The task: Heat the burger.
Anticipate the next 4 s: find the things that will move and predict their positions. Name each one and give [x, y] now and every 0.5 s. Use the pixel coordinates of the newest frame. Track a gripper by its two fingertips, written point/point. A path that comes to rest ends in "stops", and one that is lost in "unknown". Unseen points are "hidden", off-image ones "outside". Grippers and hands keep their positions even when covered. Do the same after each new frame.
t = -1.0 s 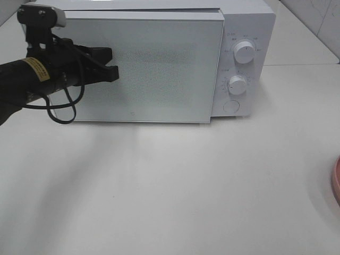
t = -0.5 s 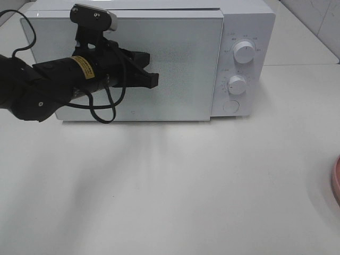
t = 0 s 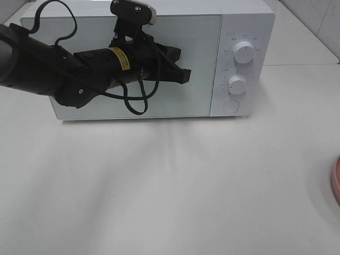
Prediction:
black robot gripper: [190, 75]/[180, 54] [184, 94]/[180, 77] [179, 112]/[181, 101] [132, 148]/[138, 139] [57, 140]/[65, 131] outside outside outside outside

